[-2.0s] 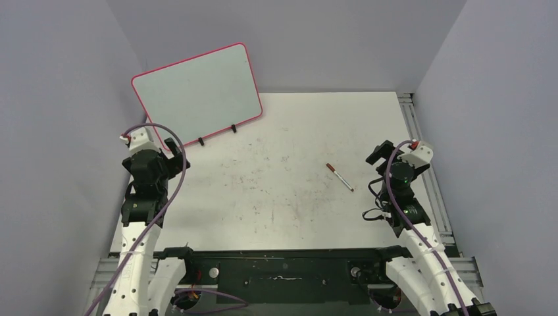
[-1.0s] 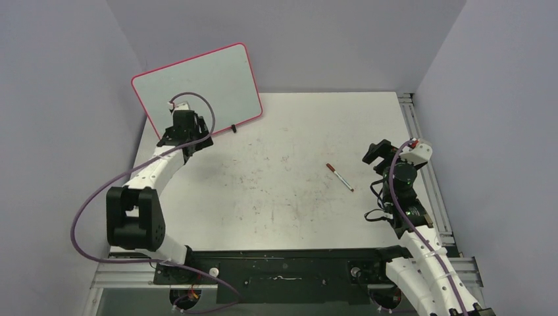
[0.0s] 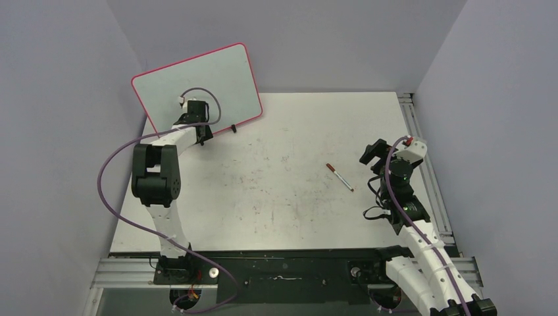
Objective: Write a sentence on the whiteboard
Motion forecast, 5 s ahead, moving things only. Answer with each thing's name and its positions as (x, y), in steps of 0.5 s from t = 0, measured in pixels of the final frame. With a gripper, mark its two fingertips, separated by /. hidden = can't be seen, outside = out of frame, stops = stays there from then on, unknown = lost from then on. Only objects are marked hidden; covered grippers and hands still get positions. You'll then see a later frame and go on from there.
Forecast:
red-framed whiteboard: (200, 96) (200, 96) (200, 96) (201, 96) (206, 96) (211, 97) (221, 97) (244, 102) (252, 105) (263, 108) (263, 111)
robot's left gripper: (196, 140)/(205, 137) (197, 141)/(204, 139) (197, 143)/(203, 141) (197, 143)/(203, 141) (199, 143)/(202, 142) (201, 143)/(204, 142) (215, 144)/(219, 144) (227, 146)/(230, 147) (232, 147)/(236, 148) (240, 147)/(244, 149) (242, 152)/(245, 154)

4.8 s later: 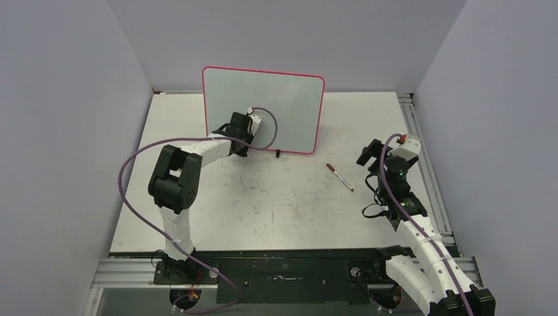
white marker pen: (341, 178) (341, 178) (341, 178) (341, 178) (341, 178) hidden hidden (320, 183) (308, 192) (296, 221) (291, 227)
red marker cap: (330, 167) (330, 167) (330, 167) (330, 167) (330, 167) hidden hidden (314, 170) (305, 168) hidden hidden
robot's left gripper: (240, 150)/(244, 152) (243, 155)/(247, 157) (249, 161)/(252, 162) (250, 176)/(264, 181) (240, 161)/(262, 168) (213, 144)/(238, 146) (213, 145)/(238, 147) (219, 146)/(244, 151) (255, 171)/(269, 194) (270, 200)/(276, 225) (271, 209)/(274, 226)
robot's right gripper: (365, 149)/(390, 158) (363, 150)/(387, 159) (362, 150)/(387, 159) (354, 157)/(378, 165) (341, 174)/(363, 178) (331, 180)/(347, 180) (327, 184)/(337, 184) (328, 186)/(331, 186) (301, 194)/(303, 194) (292, 223)/(293, 222) (287, 228)/(288, 226)

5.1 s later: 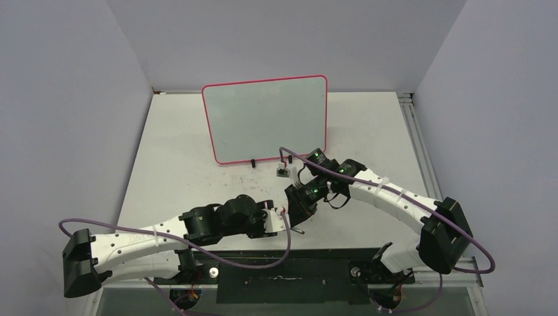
white marker pen: (290, 227) hidden (286, 193) hidden hidden hidden hidden hidden hidden hidden hidden
robot's left gripper: (271, 212)/(273, 225) (268, 217)/(269, 221) (266, 202)/(267, 206) (268, 208)/(269, 212) (269, 210)/(270, 214) (269, 212)/(270, 216) (269, 213)/(270, 217) (270, 214)/(270, 218) (269, 214)/(270, 217) (268, 215)/(269, 219) (266, 218)/(267, 221)
robot's right gripper: (287, 227)/(288, 226) (283, 219)/(288, 213) (288, 196)/(298, 189) (276, 206)/(280, 201) (277, 209)/(280, 205) (276, 215)/(278, 211) (275, 214)/(278, 211) (276, 213)/(279, 208) (276, 210)/(280, 206) (275, 213)/(278, 209) (273, 217)/(276, 212)

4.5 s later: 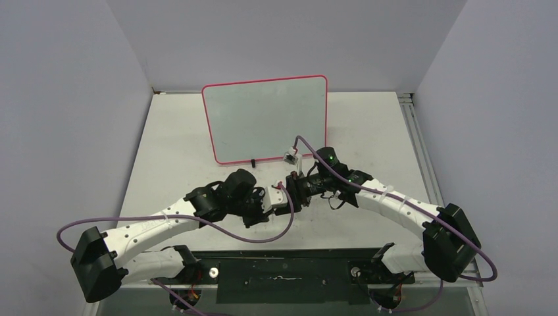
white marker pen: hidden hidden hidden hidden hidden hidden hidden (296, 200) (309, 186) (325, 167) (328, 164)
robot's left gripper: (268, 215)/(269, 219) (266, 218)/(267, 221) (265, 219)/(266, 222) (264, 219)/(265, 223) (271, 207)/(272, 211) (275, 204)/(276, 208) (276, 200)/(277, 204) (260, 201)/(261, 205) (263, 200)/(265, 203) (235, 195)/(238, 195) (223, 207)/(226, 206)
robot's right gripper: (275, 213)/(278, 209) (273, 217)/(276, 212) (271, 215)/(273, 213) (271, 215)/(272, 213) (280, 203)/(281, 201) (284, 202)/(285, 200) (285, 198)/(286, 196) (294, 202)/(295, 200) (304, 182)/(307, 180) (323, 161)/(326, 160) (324, 161)/(328, 161)

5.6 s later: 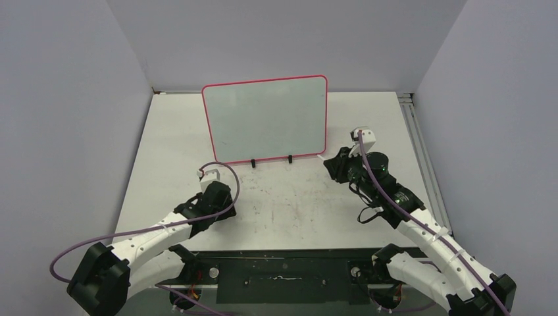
white marker pen: (330, 163) (333, 165) (327, 166) (290, 161) (262, 146) (260, 144) (257, 143) (264, 149) (267, 151) (260, 147) (249, 142)
robot's left gripper: (218, 211)/(232, 207) (211, 192)/(235, 185) (194, 163)/(216, 154) (194, 132)/(211, 130) (198, 123)/(211, 123) (209, 125)/(214, 125) (212, 128)/(214, 128) (220, 139)/(221, 140) (225, 154)/(231, 155) (222, 142)/(227, 143) (218, 140)/(222, 140)
robot's right gripper: (326, 162)/(329, 161) (329, 163)/(332, 162) (328, 162)/(332, 161) (284, 156)/(287, 155) (256, 143)/(259, 142) (253, 144)/(256, 142) (254, 142)/(257, 141) (261, 147)/(264, 146) (266, 149)/(269, 148) (255, 145)/(258, 143) (239, 136)/(242, 135)

